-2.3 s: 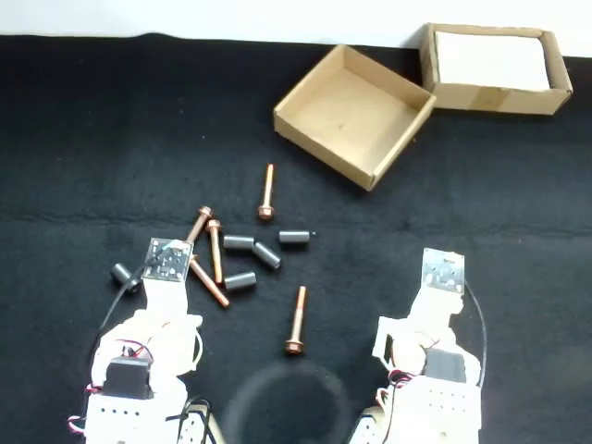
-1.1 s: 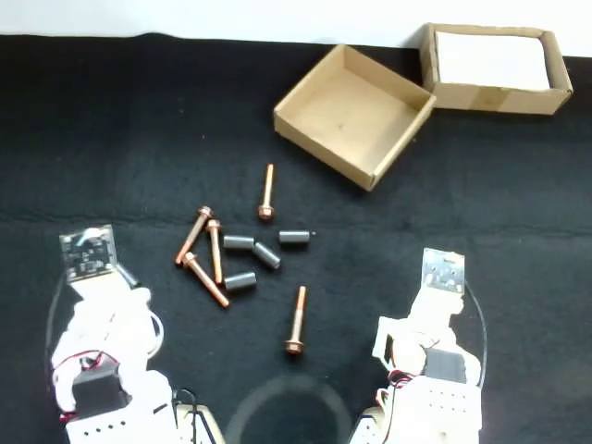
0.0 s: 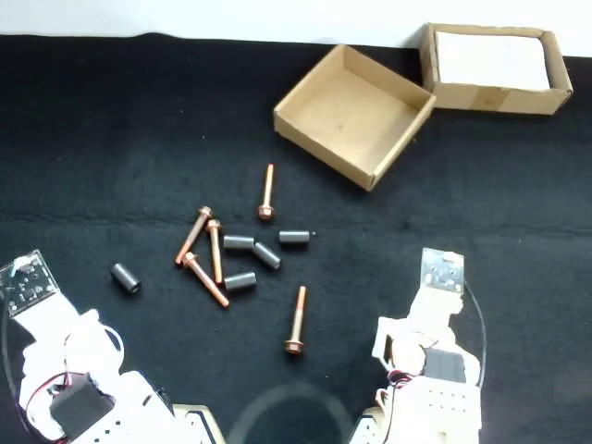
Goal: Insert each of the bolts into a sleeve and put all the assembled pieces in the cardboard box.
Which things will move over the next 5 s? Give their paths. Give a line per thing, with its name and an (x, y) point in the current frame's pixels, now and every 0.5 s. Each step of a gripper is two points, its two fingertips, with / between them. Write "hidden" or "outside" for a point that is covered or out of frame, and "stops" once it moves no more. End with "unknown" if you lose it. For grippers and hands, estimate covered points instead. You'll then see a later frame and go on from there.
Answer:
left gripper: (72, 335)/(81, 328) (62, 330)/(72, 323) (29, 303)/(40, 295) outside outside outside outside outside outside outside outside
right gripper: (414, 319)/(425, 321) (418, 292)/(428, 294) (396, 258)/(409, 258) (329, 248)/(343, 239) (242, 253)/(257, 233) (147, 267)/(165, 239) (115, 283)/(130, 254) (108, 282)/(122, 253) (114, 285)/(127, 261) (119, 286)/(130, 267) (123, 274)/(132, 260)

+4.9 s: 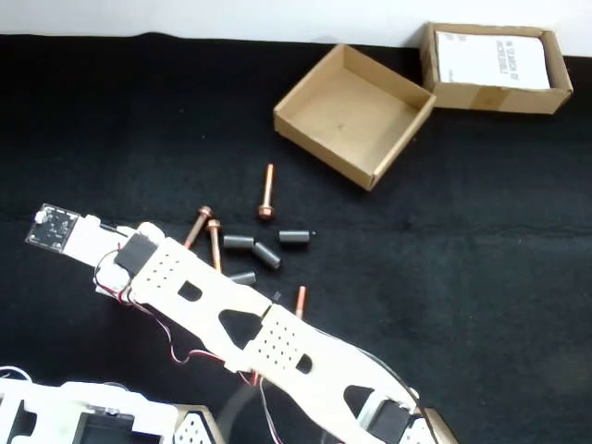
left gripper: outside outside outside outside outside outside (161, 233)/(176, 230) (202, 264)/(217, 273) (237, 291)/(251, 310) (250, 304)/(257, 327) (262, 317)/(262, 344)
right gripper: (121, 281)/(130, 267) (143, 235)/(152, 221) (243, 144)/(256, 135) (485, 94)/(501, 98) outside outside outside outside outside outside outside

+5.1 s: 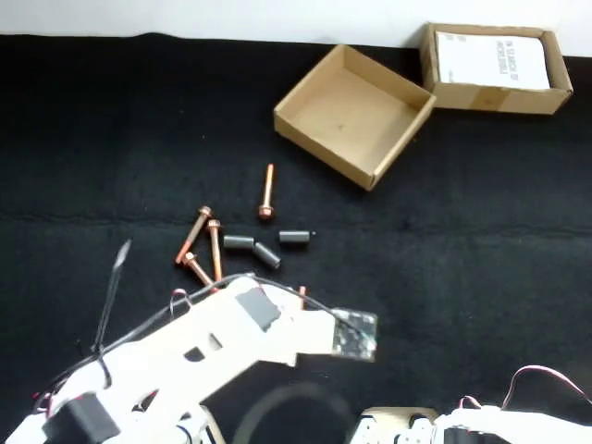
copper flange bolt: (297, 322) hidden (297, 322) (298, 322) hidden hidden hidden (308, 323) (308, 323) (308, 323) (333, 314)
left gripper: (265, 319)/(264, 347) (274, 306)/(271, 337) (291, 300)/(287, 331) (286, 274)/(284, 305) (287, 268)/(284, 299) (302, 281)/(295, 312) (317, 294)/(307, 325) (348, 282)/(340, 314) (318, 271)/(317, 304) (309, 282)/(314, 309) (336, 283)/(338, 310)

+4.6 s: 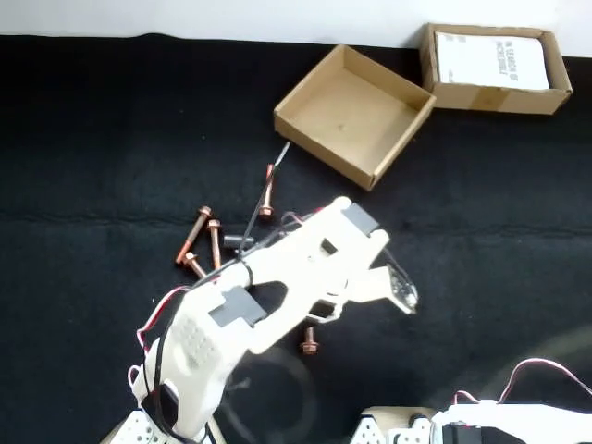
copper flange bolt: (308, 323) (340, 312) (361, 303) (365, 299) (367, 297) (371, 294) hidden hidden hidden (359, 221) hidden
left gripper: (309, 285)/(315, 310) (342, 282)/(344, 310) (366, 274)/(366, 303) (376, 258)/(380, 285) (376, 259)/(379, 287) (377, 268)/(374, 297) (381, 276)/(377, 297) (385, 284)/(381, 295) (386, 282)/(383, 292) (371, 227)/(373, 237) (317, 162)/(323, 170)

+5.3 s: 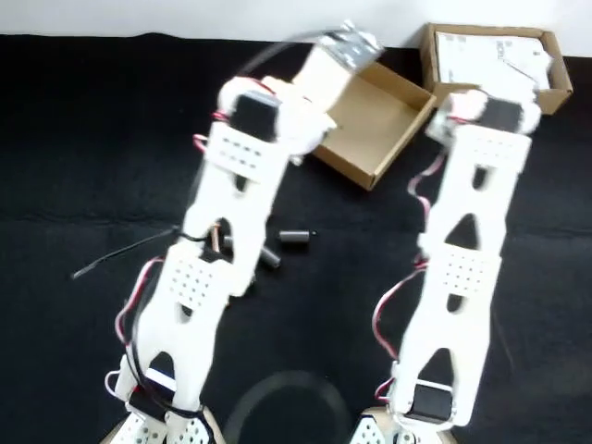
dark gray metal sleeve: hidden hidden (326, 43) (344, 76) (357, 159) (355, 238) (339, 231) (330, 210) (333, 197) stops
copper flange bolt: hidden hidden (245, 99) (222, 140) hidden hidden (240, 241) (248, 219) (267, 178) (293, 148) (320, 142)
left gripper: (279, 124)/(289, 130) (250, 91)/(261, 97) (235, 90)/(249, 98) (211, 127)/(228, 135) (209, 182)/(226, 191) (222, 231)/(239, 240) (232, 226)/(252, 234) (238, 206)/(259, 216) (256, 165)/(280, 171) (281, 134)/(307, 141) (309, 128)/(335, 138)
right gripper: (462, 121)/(477, 128) (387, 73)/(405, 76) (332, 43)/(359, 46) (323, 67)/(358, 68) (336, 150)/(370, 149) (337, 230)/(365, 228) (323, 223)/(348, 218) (314, 204)/(339, 198) (316, 193)/(343, 187) (318, 189)/(346, 182) (319, 190)/(346, 183)

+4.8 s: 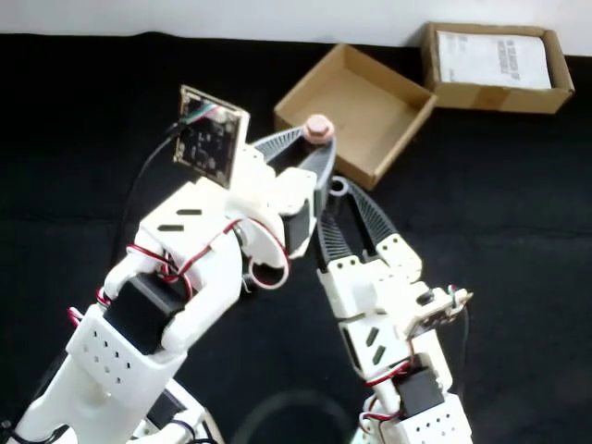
dark gray metal sleeve: (337, 192) (333, 196) (333, 196) hidden hidden hidden (339, 203) (360, 199) (383, 182) (379, 124) (400, 59)
copper flange bolt: (317, 144) (325, 139) (328, 142) (338, 147) (342, 151) (339, 165) (339, 188) (360, 192) (385, 174) (381, 114) (401, 53)
left gripper: (305, 130)/(331, 141) (314, 125)/(341, 135) (317, 127)/(344, 139) (327, 133)/(350, 144) (332, 138)/(354, 150) (320, 149)/(349, 167) (295, 168)/(342, 196) (223, 171)/(283, 194) (127, 233)/(197, 246) (125, 282)/(191, 291) (127, 288)/(187, 288)
right gripper: (320, 189)/(348, 181) (316, 191)/(343, 185) (316, 192)/(343, 186) (317, 193)/(345, 186) (318, 192)/(346, 186) (318, 192)/(347, 186) (322, 190)/(351, 185) (344, 184)/(373, 182) (367, 165)/(399, 163) (363, 107)/(398, 103) (383, 45)/(416, 44)

